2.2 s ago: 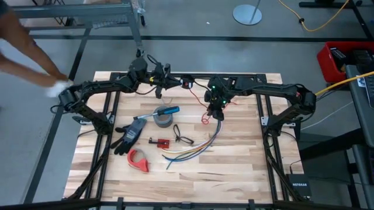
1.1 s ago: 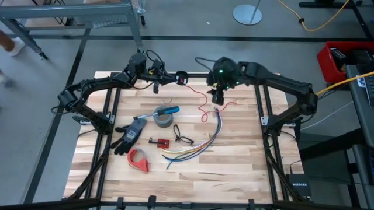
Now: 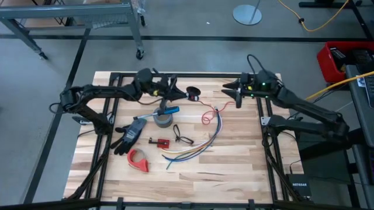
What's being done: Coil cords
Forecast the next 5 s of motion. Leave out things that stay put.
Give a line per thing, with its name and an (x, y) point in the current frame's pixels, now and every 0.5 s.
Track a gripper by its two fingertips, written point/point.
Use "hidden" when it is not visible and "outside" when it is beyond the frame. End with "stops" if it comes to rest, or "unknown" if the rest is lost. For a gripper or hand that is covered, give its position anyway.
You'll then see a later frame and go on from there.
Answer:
black wire spool: (193, 94) (198, 97) (200, 99) (200, 98) (200, 99) (200, 101) (200, 101) (199, 100) (199, 98) (200, 92) (205, 73)
robot's left gripper: (188, 97)/(188, 97) (192, 100)/(192, 100) (195, 102)/(195, 102) (195, 101)/(195, 101) (196, 105)/(196, 105) (196, 105)/(196, 105) (196, 105)/(196, 105) (196, 105)/(196, 105) (194, 98)/(194, 100) (188, 92)/(187, 94) (190, 99)/(190, 102)
robot's right gripper: (222, 90)/(223, 86) (214, 90)/(214, 85) (209, 96)/(208, 91) (206, 99)/(206, 94) (205, 98)/(204, 93) (205, 98)/(204, 93) (203, 99)/(202, 95) (202, 98)/(202, 97) (202, 95)/(202, 95) (203, 89)/(203, 88) (208, 72)/(208, 72)

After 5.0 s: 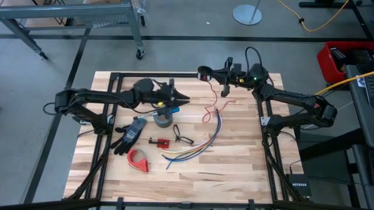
black wire spool: (205, 73) (203, 72) (203, 68) (204, 70) (205, 70) (204, 72) (204, 73) (206, 77) (207, 81) (209, 85) (207, 88)
thin red wire: (213, 106) (213, 105) (213, 103) (213, 104) (213, 104) (213, 104) (213, 104) (208, 102) (203, 100) (198, 98) (194, 98)
robot's left gripper: (190, 99)/(190, 102) (191, 89)/(192, 94) (198, 90)/(200, 96) (209, 89)/(211, 94) (215, 92)/(217, 96) (215, 92)/(217, 97) (215, 93)/(216, 96) (214, 94)/(214, 94) (203, 92)/(203, 92) (191, 83)/(191, 83) (191, 82)/(191, 82)
robot's right gripper: (208, 72)/(208, 72) (207, 70)/(207, 70) (208, 66)/(208, 66) (208, 67)/(208, 67) (209, 67)/(209, 67) (209, 67)/(209, 67) (207, 71)/(207, 71) (208, 70)/(208, 70) (214, 73)/(214, 73) (214, 82)/(214, 82) (211, 86)/(211, 86)

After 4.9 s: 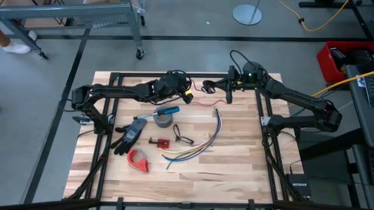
black wire spool: (209, 87) (203, 93) (201, 86) (196, 83) (195, 78) (196, 72) (196, 66) (194, 67) (192, 70) (189, 73) (193, 68)
robot's left gripper: (191, 82)/(191, 82) (190, 78)/(190, 78) (194, 79)/(194, 79) (196, 75)/(196, 75) (196, 76)/(196, 76) (198, 81)/(198, 81) (201, 84)/(201, 84) (205, 84)/(205, 84) (204, 84)/(204, 84) (203, 90)/(203, 90) (201, 90)/(201, 90)
robot's right gripper: (213, 85)/(213, 84) (207, 91)/(207, 91) (206, 84)/(206, 84) (201, 83)/(201, 83) (203, 76)/(203, 75) (203, 66)/(203, 66) (201, 67)/(201, 67) (200, 66)/(201, 66) (196, 72)/(196, 72) (192, 72)/(192, 72) (196, 66)/(196, 66)

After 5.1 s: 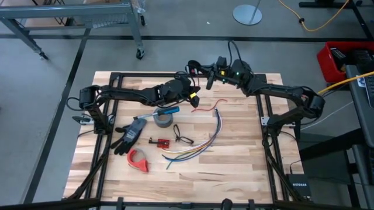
black wire spool: (193, 68) (199, 75) (205, 84) (205, 81) (205, 75) (207, 76) (209, 82) (212, 88) (211, 89) (206, 86) (199, 85)
robot's left gripper: (200, 90)/(200, 90) (198, 86)/(198, 86) (197, 86)/(197, 86) (197, 87)/(198, 89) (197, 88)/(199, 90) (197, 90)/(197, 91) (196, 90)/(196, 90) (195, 86)/(195, 86) (196, 80)/(196, 80) (198, 79)/(198, 79) (199, 82)/(199, 82)
robot's right gripper: (198, 66)/(198, 66) (203, 73)/(203, 73) (209, 82)/(209, 82) (209, 79)/(209, 79) (209, 74)/(209, 73) (212, 73)/(212, 73) (213, 80)/(213, 80) (217, 86)/(217, 86) (216, 88)/(216, 88) (211, 85)/(211, 85) (204, 82)/(204, 82)

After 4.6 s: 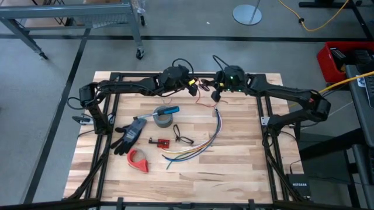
black wire spool: (205, 85) (198, 85) (195, 82) (194, 78) (193, 77) (193, 76) (193, 76) (194, 75) (194, 73) (195, 69) (196, 67)
thin red wire: (201, 96) (202, 98) (202, 97) (203, 97) (203, 96) (203, 96) (202, 96) (201, 95) (200, 92) (201, 87) (202, 83)
robot's left gripper: (198, 80)/(198, 80) (199, 81)/(199, 81) (199, 80)/(199, 80) (201, 81)/(201, 81) (202, 82)/(202, 82) (203, 82)/(203, 82) (203, 83)/(203, 84) (203, 84)/(204, 85) (202, 87)/(203, 88) (201, 95)/(202, 96) (197, 97)/(198, 98)
robot's right gripper: (209, 83)/(209, 83) (203, 83)/(203, 83) (200, 78)/(200, 78) (199, 76)/(199, 76) (199, 73)/(199, 73) (199, 71)/(199, 71) (199, 71)/(199, 71) (200, 72)/(200, 72) (200, 70)/(200, 70) (201, 65)/(201, 65) (200, 66)/(200, 66)

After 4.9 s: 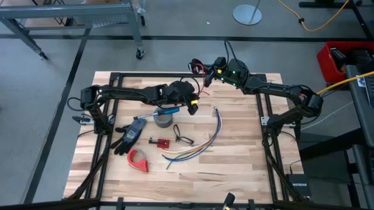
black wire spool: (196, 67) (196, 68) (196, 70) (197, 71) (196, 72) stops
thin red wire: (202, 83) (201, 85) (201, 88) (200, 88) (201, 90) (201, 90) (200, 90) (198, 91) (196, 92) stops
robot's left gripper: (198, 96)/(199, 97) (196, 98)/(197, 102) (190, 103)/(191, 106) (189, 102)/(191, 105) (182, 102)/(184, 104) (189, 101)/(190, 103) (189, 103)/(191, 105) (192, 100)/(194, 103) (189, 103)/(190, 105) (181, 101)/(183, 103) (179, 95)/(181, 98)

